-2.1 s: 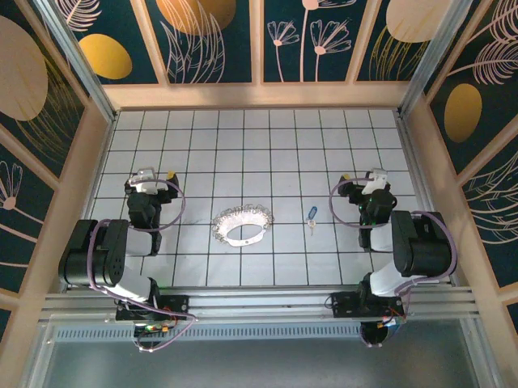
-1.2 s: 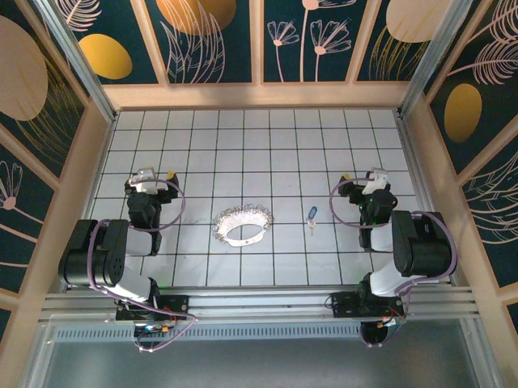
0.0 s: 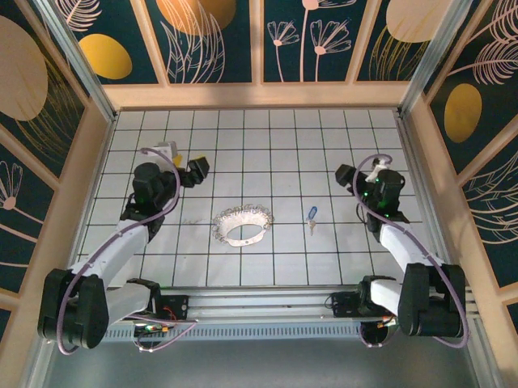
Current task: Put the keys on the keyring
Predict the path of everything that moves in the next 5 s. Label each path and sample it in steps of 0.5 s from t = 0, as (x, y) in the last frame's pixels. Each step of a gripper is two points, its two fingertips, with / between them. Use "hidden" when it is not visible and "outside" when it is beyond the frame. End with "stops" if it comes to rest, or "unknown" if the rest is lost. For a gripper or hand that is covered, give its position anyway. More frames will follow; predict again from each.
robot's left gripper: (181, 156)/(203, 156) (225, 191)/(243, 196) (226, 196)/(248, 201) (223, 187)/(247, 192) (234, 202)/(252, 207) (236, 202)/(254, 208) (237, 203)/(254, 209) (244, 211)/(260, 218) (244, 206)/(261, 212) stops
robot's right gripper: (341, 167)/(358, 176) (301, 202)/(312, 207) (287, 213)/(298, 218) (278, 212)/(289, 217) (273, 221)/(279, 224) (269, 221)/(273, 223) (260, 211)/(262, 212) (269, 214)/(275, 216) (273, 231)/(279, 232) (268, 229)/(274, 230) (265, 228)/(270, 228)

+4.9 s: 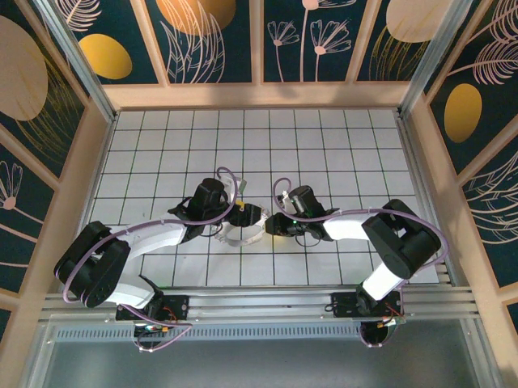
oval metal plate with keyrings: (243, 226) (243, 226) (243, 226) (242, 223) (279, 203) (268, 166) (287, 162) (287, 161) (276, 160) stops
robot's left gripper: (244, 205)/(260, 211) (244, 204)/(261, 210) (244, 205)/(261, 211) (242, 200)/(260, 206) (231, 166)/(253, 171) (251, 134)/(269, 143) (265, 140)/(270, 146) (275, 141)/(276, 144) (277, 139)/(279, 143) (272, 131)/(274, 138) (274, 133)/(275, 138)
robot's right gripper: (265, 228)/(270, 228) (265, 228)/(269, 228) (265, 226)/(267, 226) (265, 221)/(265, 221) (273, 180)/(273, 180) (281, 143)/(281, 143) (285, 138)/(285, 138) stops

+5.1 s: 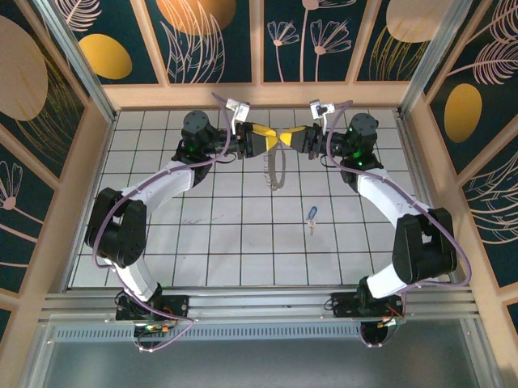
oval metal plate with keyrings: (274, 161) (272, 162) (278, 164) (279, 163) (277, 162) (281, 163) (280, 161) (281, 155) (281, 155) (284, 160) (285, 159)
robot's left gripper: (274, 134)/(275, 139) (275, 135)/(275, 139) (275, 140)/(275, 143) (276, 141)/(277, 142) (277, 139)/(277, 139) (280, 142)/(280, 142) (279, 142)/(279, 142) (279, 131)/(279, 132) (284, 133)/(284, 133) stops
robot's right gripper: (281, 135)/(281, 135) (278, 137)/(278, 137) (278, 136)/(278, 136) (278, 136)/(278, 136) (279, 134)/(280, 133) (304, 117)/(310, 113) (306, 133)/(311, 131) (302, 140)/(304, 136) (302, 130)/(303, 125) (298, 129)/(298, 124) (291, 134)/(291, 129)

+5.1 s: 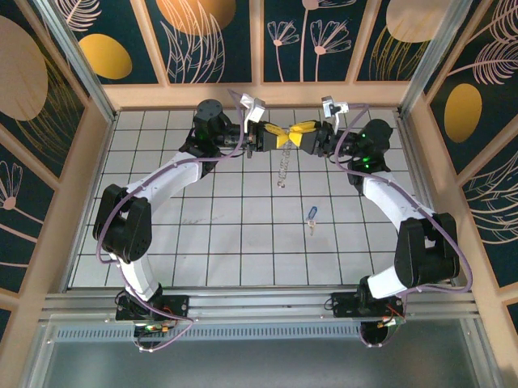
oval metal plate with keyrings: (285, 158) (286, 160) (290, 154) (295, 148) (293, 151) (293, 150) (291, 149) (288, 152) (286, 153) (288, 151) (291, 150)
robot's left gripper: (286, 137)/(286, 137) (287, 137)/(287, 137) (286, 124)/(288, 133) (281, 113)/(284, 120) (282, 112)/(283, 117) (289, 119)/(290, 123) (291, 116)/(292, 121) (293, 119)/(293, 122) (294, 120)/(294, 123) (292, 122)/(294, 128) (288, 118)/(290, 125)
robot's right gripper: (290, 134)/(290, 130) (290, 133)/(290, 133) (297, 131)/(297, 131) (305, 121)/(305, 121) (303, 119)/(303, 119) (300, 121)/(300, 121) stops

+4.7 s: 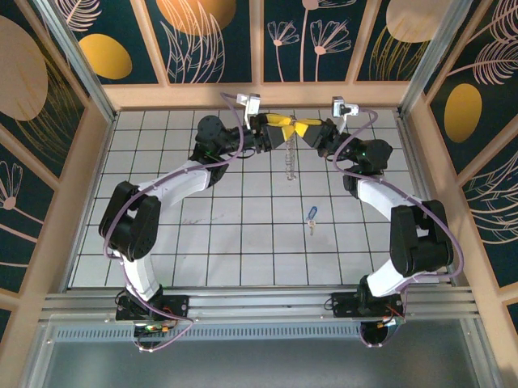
oval metal plate with keyrings: (291, 150) (291, 150) (291, 150) (291, 151) (290, 150) (290, 151) (296, 153) (296, 156) (297, 160) stops
robot's left gripper: (290, 121)/(292, 128) (289, 119)/(290, 124) (289, 121)/(290, 126) (292, 125)/(292, 129) (292, 124)/(292, 127) (292, 123)/(292, 124) (293, 126)/(293, 126) (293, 133)/(293, 133) stops
robot's right gripper: (296, 123)/(296, 123) (297, 123)/(297, 123) (296, 123)/(296, 123) (296, 124)/(296, 123) (296, 124)/(296, 124) (296, 123)/(296, 123) (299, 124)/(300, 119) (324, 120)/(326, 116) (323, 133)/(326, 131) (313, 132)/(314, 129) (302, 134)/(302, 130)

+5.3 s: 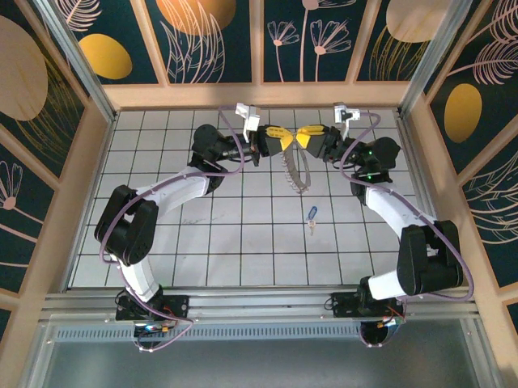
oval metal plate with keyrings: (296, 163) (293, 164) (293, 167) (295, 165) (293, 163) (290, 162) (289, 163) (289, 164) (294, 163) (292, 162) (286, 164)
robot's left gripper: (291, 136)/(291, 137) (291, 136)/(291, 136) (288, 123)/(291, 133) (292, 125)/(293, 134) (294, 130)/(294, 139) (295, 132)/(294, 140) (296, 135)/(295, 139) (296, 137)/(296, 138) (296, 137)/(296, 137) (289, 140)/(289, 140) (284, 142)/(284, 142)
robot's right gripper: (298, 135)/(298, 131) (297, 135)/(297, 135) (300, 135)/(300, 135) (300, 134)/(300, 134) (300, 134)/(300, 134) (300, 134)/(300, 134) (300, 134)/(300, 134) (300, 134)/(300, 134) (303, 132)/(305, 127) (337, 127)/(342, 128) (332, 145)/(336, 148)

